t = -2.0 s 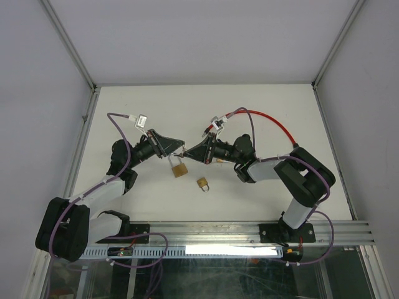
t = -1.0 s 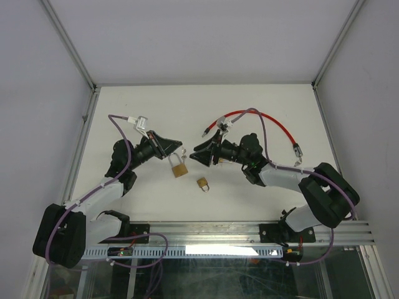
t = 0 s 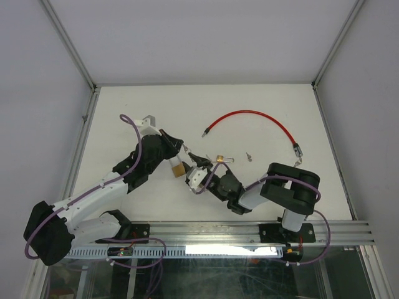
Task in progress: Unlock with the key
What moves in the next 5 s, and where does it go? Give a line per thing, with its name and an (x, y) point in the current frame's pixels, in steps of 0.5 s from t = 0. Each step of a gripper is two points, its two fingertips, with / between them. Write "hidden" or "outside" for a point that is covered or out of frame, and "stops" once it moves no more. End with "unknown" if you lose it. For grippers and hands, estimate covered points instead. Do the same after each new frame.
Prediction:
large brass padlock: (178, 167) (178, 167) (178, 167) (178, 167) (178, 167) (178, 167) (178, 167) (178, 167) (176, 169) (175, 162) (177, 149)
bunch of silver keys: (186, 149) (184, 149) (182, 149) (191, 151) (198, 152) (203, 153) (206, 153) (207, 154) (207, 154) (201, 158) (191, 164)
robot's left gripper: (181, 141)/(182, 141) (180, 141)/(181, 140) (179, 142)/(180, 142) (168, 144)/(184, 136) (162, 157)/(182, 147) (169, 164)/(190, 156) (171, 167)/(191, 162) (170, 174)/(187, 167) (172, 174)/(183, 168) (168, 161)/(178, 153) (174, 152)/(183, 144)
robot's right gripper: (183, 160)/(188, 153) (181, 152)/(185, 147) (183, 148)/(183, 148) (191, 148)/(191, 148) (199, 148)/(199, 148) (204, 149)/(204, 149) (207, 147)/(207, 147) (208, 147)/(208, 147) (209, 147)/(209, 147) (198, 156)/(198, 156) (190, 163)/(190, 163)

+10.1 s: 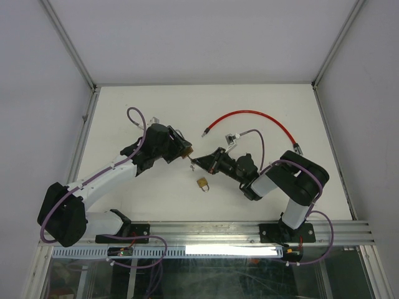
robot's left gripper: (182, 153)/(190, 145) (181, 154)/(189, 146) (181, 154)/(189, 146) (180, 158)/(188, 149) (180, 160)/(188, 151) (181, 161)/(189, 153) (178, 158)/(185, 150) stops
robot's right gripper: (193, 159)/(193, 159) (193, 159)/(193, 159) (193, 159)/(193, 159) (192, 161)/(192, 161) (190, 163)/(190, 163) (189, 162)/(189, 162) (186, 160)/(186, 160) (186, 158)/(186, 158) (186, 157)/(187, 157) (189, 160)/(192, 159) (188, 165)/(190, 164)

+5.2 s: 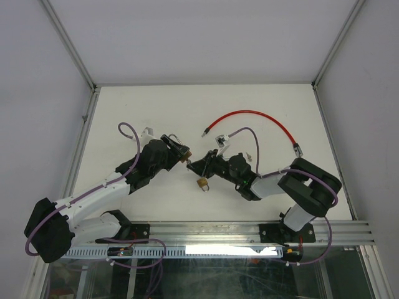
large brass padlock: (181, 150) (182, 151) (182, 151) (182, 152) (182, 151) (181, 150) (176, 149) (170, 149) (167, 151) (168, 157) (168, 159)
bunch of silver keys: (188, 164) (187, 165) (186, 166) (187, 167) (188, 167) (187, 166) (195, 166) (209, 169) (219, 174) (227, 181) (229, 183)
robot's left gripper: (180, 156)/(187, 148) (180, 157)/(188, 149) (180, 158)/(188, 150) (180, 158)/(188, 151) (181, 159)/(188, 151) (180, 158)/(187, 150) (180, 154)/(188, 146) (162, 148)/(168, 139) (165, 160)/(173, 153) stops
robot's right gripper: (187, 165)/(190, 164) (189, 162)/(192, 161) (187, 162)/(188, 162) (186, 164)/(187, 164) (187, 164)/(187, 164) (187, 161)/(187, 161) (189, 159)/(189, 159) (199, 170)/(199, 170) (223, 177)/(223, 177) (225, 178)/(232, 179) (208, 163)/(217, 160)

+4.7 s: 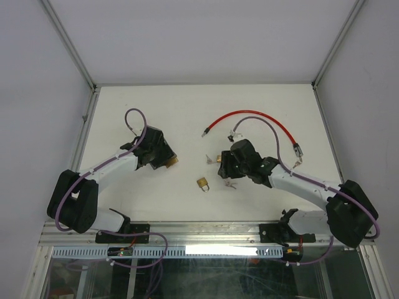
large brass padlock: (168, 159) (168, 159) (168, 159) (169, 159) (171, 161) (173, 169) stops
small silver keys on ring: (209, 160) hidden hidden hidden (208, 171) stops
robot's left gripper: (165, 163)/(175, 156) (165, 162)/(174, 155) (165, 162)/(174, 155) (165, 162)/(174, 155) (168, 164)/(178, 157) (170, 174)/(180, 168) (169, 174)/(182, 167) (164, 171)/(181, 161) (160, 169)/(177, 158) (164, 165)/(178, 157) (171, 162)/(183, 156)
robot's right gripper: (219, 173)/(228, 172) (203, 161)/(213, 157) (205, 163)/(213, 159) (208, 163)/(209, 163) (206, 168)/(209, 167) (215, 169)/(220, 167) (220, 172)/(226, 169) (221, 176)/(228, 173) (221, 183)/(230, 180) (227, 183)/(230, 182) (226, 180)/(226, 180)

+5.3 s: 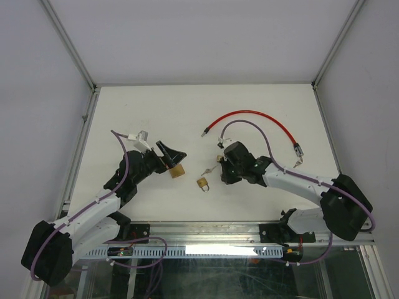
bunch of silver keys: hidden hidden (206, 170) hidden (228, 184) (228, 184) (227, 182) (226, 181) (226, 182) stops
robot's right gripper: (223, 179)/(223, 179) (216, 174)/(216, 174) (208, 172)/(208, 172) (221, 178)/(221, 178) (222, 184)/(229, 181) (220, 182)/(232, 180) (217, 179)/(228, 178) (215, 177)/(224, 175) (217, 179)/(225, 177) (221, 181)/(225, 180) (217, 180)/(219, 178)

